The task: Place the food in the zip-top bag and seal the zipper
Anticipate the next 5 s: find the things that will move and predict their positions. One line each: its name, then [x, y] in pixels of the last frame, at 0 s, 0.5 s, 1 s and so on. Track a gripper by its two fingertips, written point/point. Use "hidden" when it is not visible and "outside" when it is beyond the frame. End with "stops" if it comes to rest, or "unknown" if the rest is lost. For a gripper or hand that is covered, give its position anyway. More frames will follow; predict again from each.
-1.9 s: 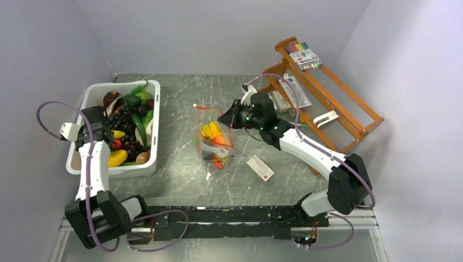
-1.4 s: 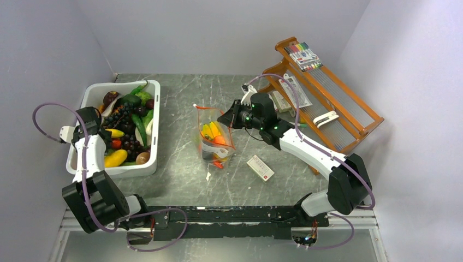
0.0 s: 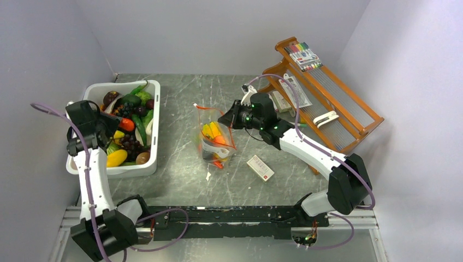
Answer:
orange-red toy carrot: [117, 121] [158, 104] [197, 112] [207, 115] [211, 123] [209, 143] [209, 143] [210, 144] [209, 147] [212, 150] [214, 153]
robot's left gripper: [118, 123]/[120, 119] [158, 104]/[160, 102] [201, 117]/[203, 115] [207, 118]/[210, 117] [207, 121]/[211, 119] [206, 125]/[211, 123] [186, 116]/[203, 113] [145, 107]/[168, 98] [121, 112]/[138, 102] [130, 108]/[144, 103] [134, 112]/[147, 107]

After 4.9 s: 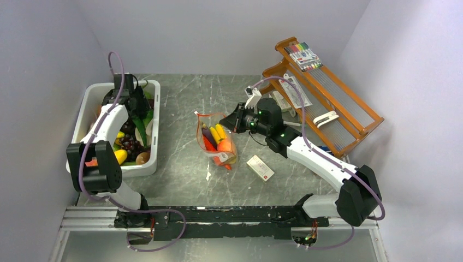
light purple toy eggplant: hidden hidden hidden hidden hidden [164, 101] [182, 107] [201, 114] [204, 116] [204, 118] [203, 122]
robot's left gripper: [134, 113]/[147, 108] [135, 111]/[146, 107] [135, 111]/[144, 108] [131, 111]/[140, 108] [135, 112]/[144, 109] [153, 108]/[161, 108] [172, 116]/[177, 117] [193, 121]/[200, 122] [189, 122]/[196, 121] [193, 124]/[200, 123] [191, 127]/[199, 127]

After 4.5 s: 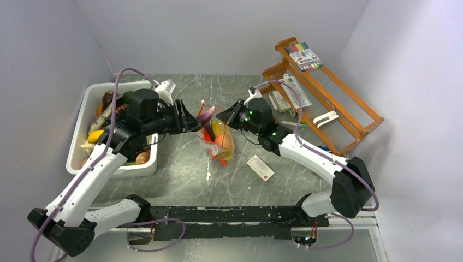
light purple toy eggplant: [204, 118] [203, 122] [204, 122] [204, 123] [205, 126] [207, 130] [209, 131] [210, 131] [213, 134] stops
robot's left gripper: [193, 124]/[200, 123] [191, 127]/[199, 127] [190, 128]/[198, 128] [193, 123]/[201, 122] [198, 121]/[206, 121] [199, 120]/[211, 120] [184, 114]/[205, 113] [144, 104]/[165, 99] [128, 123]/[140, 117] [131, 126]/[140, 121] [136, 127]/[142, 123]

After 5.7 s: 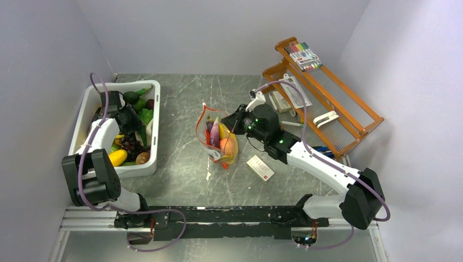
light purple toy eggplant: [215, 134] [214, 134] [212, 134] [211, 135] [210, 136] [211, 137] [211, 137] [211, 137] [210, 137] [208, 139] [206, 143]
green toy cucumber: [140, 129] [146, 123] [162, 116] [182, 113] [202, 119] [205, 125] [207, 130] [205, 133] [205, 136] [208, 143] [209, 144]
robot's left gripper: [139, 127]/[143, 125] [138, 120]/[142, 117] [150, 111]/[153, 109] [184, 110]/[186, 109] [203, 116]/[205, 115] [205, 121]/[208, 120] [207, 128]/[210, 126] [204, 132]/[208, 130] [204, 137]/[209, 134] [202, 132]/[211, 129] [184, 118]/[195, 124]
robot's right gripper: [222, 120]/[222, 120] [221, 121]/[222, 121] [216, 123]/[216, 123] [213, 121]/[214, 121] [212, 121]/[213, 122] [212, 121]/[213, 121] [213, 122]/[213, 122] [212, 122]/[213, 122] [212, 122]/[212, 122] [210, 124]/[211, 124] [210, 127]/[210, 127]

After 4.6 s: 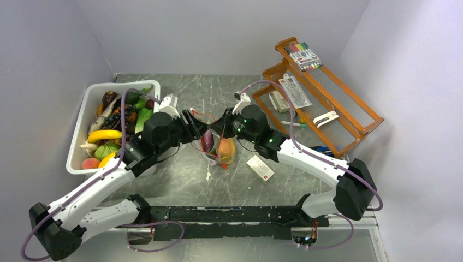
clear zip-top bag with orange zipper: [213, 139] [212, 143] [211, 147] [210, 151] [210, 152] [210, 151] [210, 149] [204, 148] [202, 146] [203, 144] [206, 143]
orange-red toy carrot: [210, 151] [210, 156] [210, 161] [210, 166] [210, 167] [209, 167] [208, 167] [202, 162] [199, 159] [201, 155] [204, 156]
light purple toy eggplant: [208, 140] [206, 144] [205, 149] [203, 153] [204, 153] [204, 153] [203, 151] [197, 145] [195, 141] [197, 138] [202, 143]
robot's left gripper: [199, 127]/[209, 125] [183, 120]/[193, 128] [179, 128]/[189, 139] [180, 134]/[190, 151] [182, 140]/[192, 157] [182, 123]/[193, 141] [175, 110]/[185, 127] [160, 98]/[177, 104] [170, 120]/[182, 123] [184, 131]/[190, 132] [198, 132]/[199, 133]
robot's right gripper: [210, 125]/[211, 125] [209, 129]/[209, 129] [209, 134]/[209, 134] [209, 131]/[209, 131] [211, 132]/[211, 131] [210, 134]/[210, 133] [209, 128]/[210, 128] [206, 126]/[206, 126] [206, 125]/[207, 125] [207, 124]/[207, 124] [201, 127]/[207, 128]

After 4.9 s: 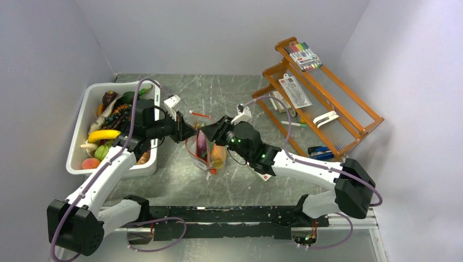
clear zip-top bag with orange zipper: [206, 143] [208, 143] [208, 141] [204, 139] [199, 142] [195, 145] [196, 144] [198, 143] [199, 143] [199, 143] [203, 143]
orange-red toy carrot: [204, 156] [205, 156] [206, 158] [202, 158] [196, 157] [191, 155] [192, 152] [192, 150] [192, 149] [192, 148] [200, 141]
green toy cucumber: [208, 142] [209, 136] [210, 133] [208, 133] [204, 141] [200, 148] [202, 145] [204, 143] [204, 143] [203, 143] [202, 148]
robot's left gripper: [197, 131]/[198, 132] [199, 134]/[200, 135] [197, 125]/[198, 127] [194, 119]/[195, 120] [200, 126]/[200, 128] [201, 125]/[201, 126] [201, 119]/[201, 121] [203, 117]/[203, 118] [204, 117]/[205, 118] [205, 116]/[205, 117] [200, 113]/[200, 115]
robot's right gripper: [202, 127]/[207, 128] [214, 114]/[223, 105] [228, 122]/[232, 119] [209, 148]/[212, 146] [191, 147]/[195, 143] [191, 154]/[195, 143] [219, 115]/[224, 100] [223, 117]/[223, 100] [213, 119]/[211, 103] [210, 119]/[209, 111] [216, 124]/[216, 123]

